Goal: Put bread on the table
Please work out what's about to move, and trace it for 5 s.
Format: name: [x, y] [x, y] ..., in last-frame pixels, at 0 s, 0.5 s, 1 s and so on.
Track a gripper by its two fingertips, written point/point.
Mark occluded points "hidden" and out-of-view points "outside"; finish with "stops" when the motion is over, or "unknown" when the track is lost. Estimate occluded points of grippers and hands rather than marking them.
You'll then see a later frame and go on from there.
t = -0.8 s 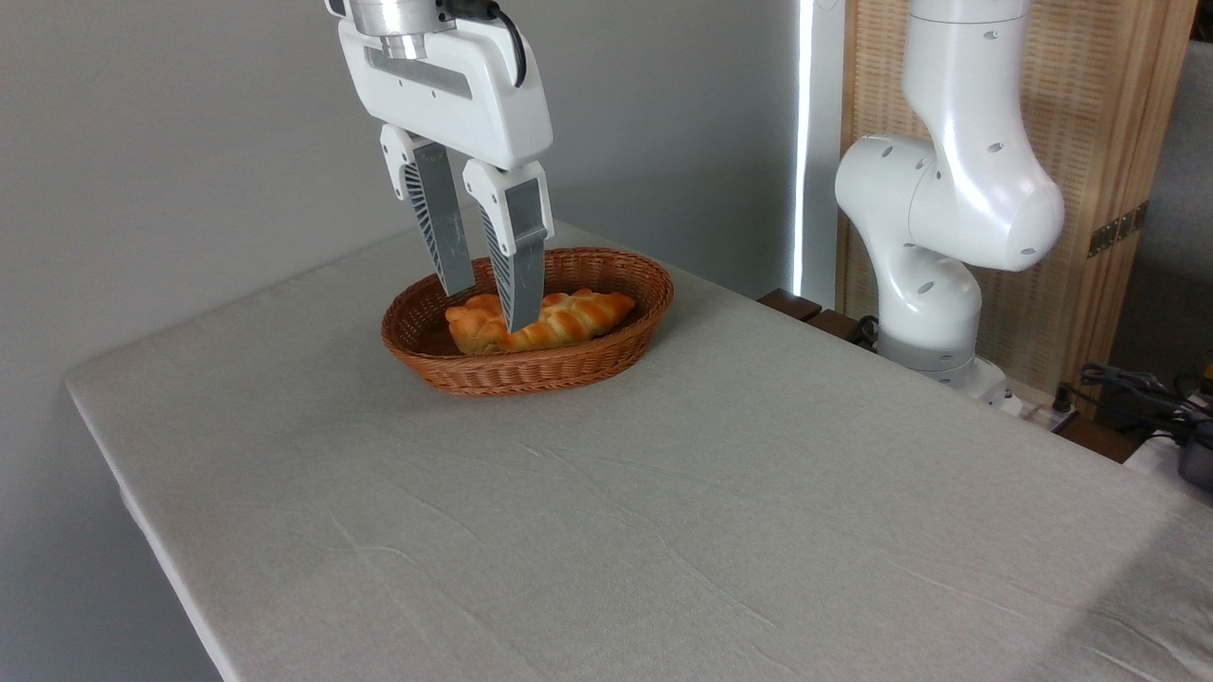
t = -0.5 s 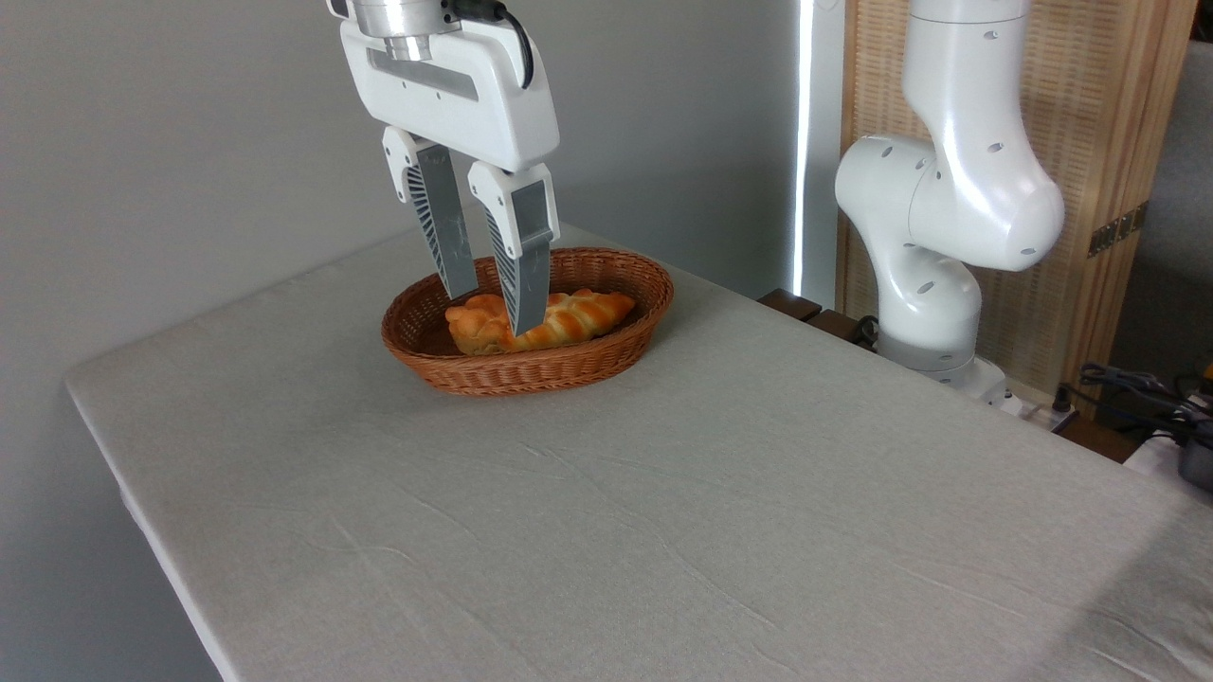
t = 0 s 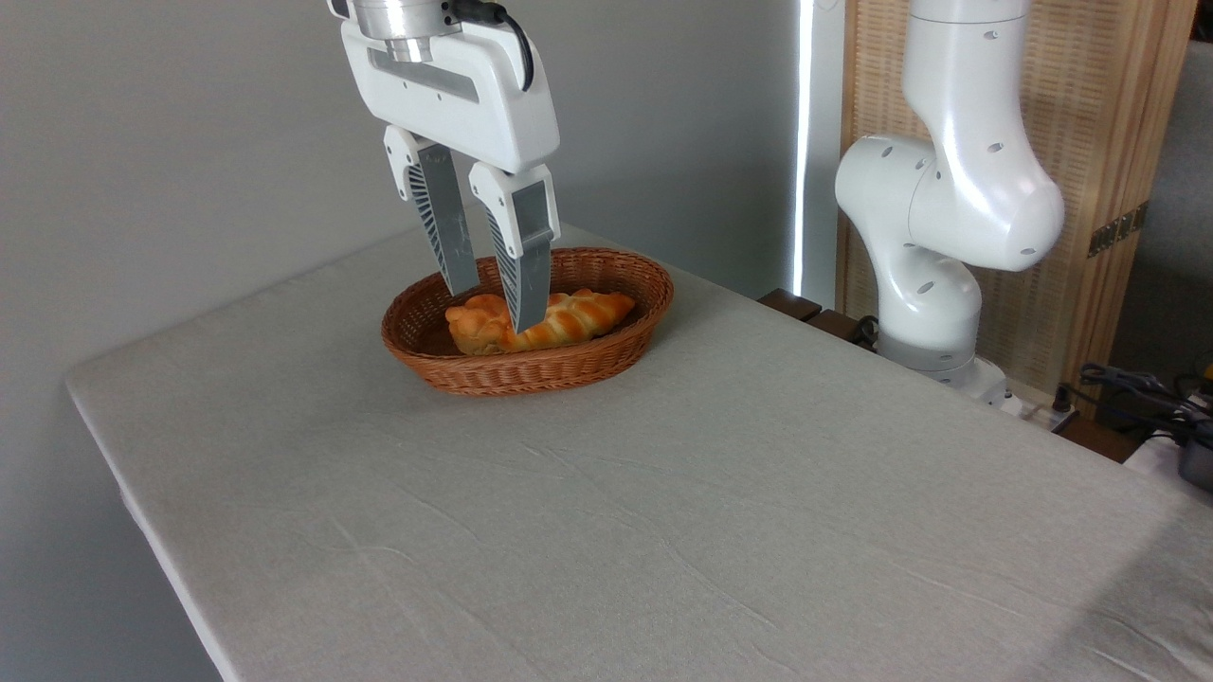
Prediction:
long braided bread loaf: [563, 324] [563, 324] [563, 324] [563, 324] [563, 324] [565, 326] [566, 326] [565, 324] [530, 266] [448, 362] [392, 458]
robot gripper: [464, 294]/[527, 330] [461, 275]/[516, 316] [535, 265]/[579, 307] [552, 288]/[589, 324] [553, 309]/[587, 340] [553, 315]/[584, 342] [553, 318]/[582, 344] [558, 320]/[577, 340] [521, 258]/[540, 277] [441, 352]/[455, 374] [386, 438]/[397, 466]

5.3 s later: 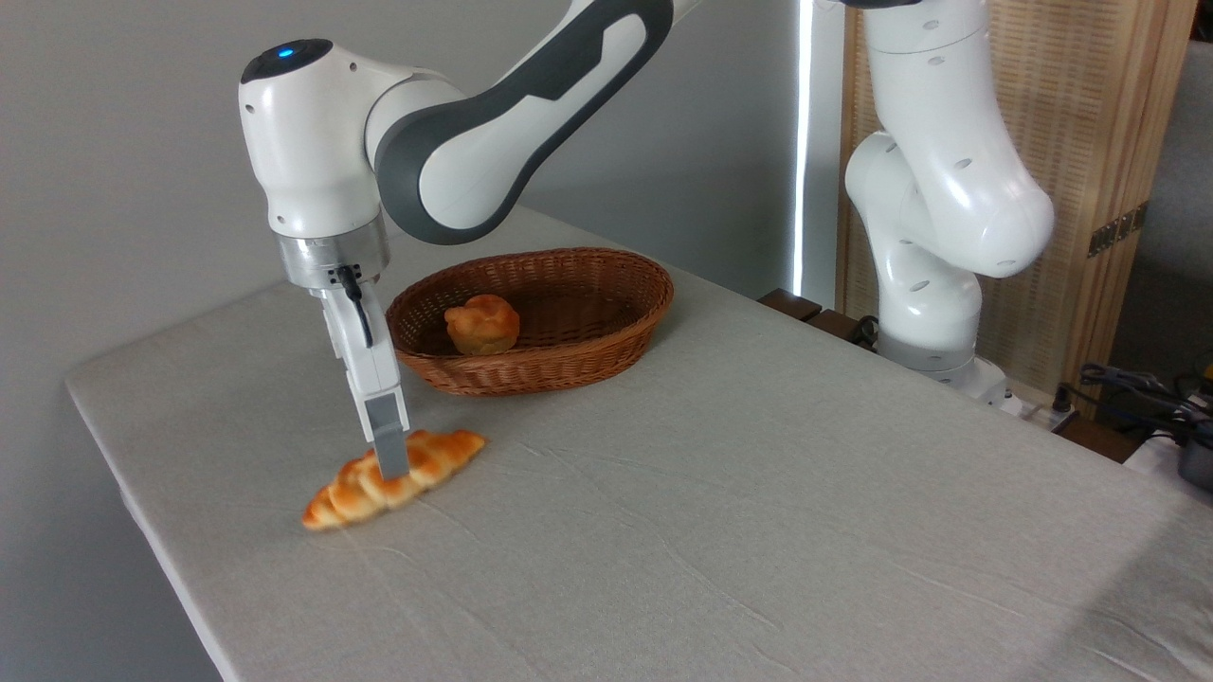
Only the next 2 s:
robot gripper: [383, 445]/[396, 477] [391, 380]/[431, 428] [432, 322]/[487, 366] [433, 332]/[495, 374] [438, 335]/[504, 379]

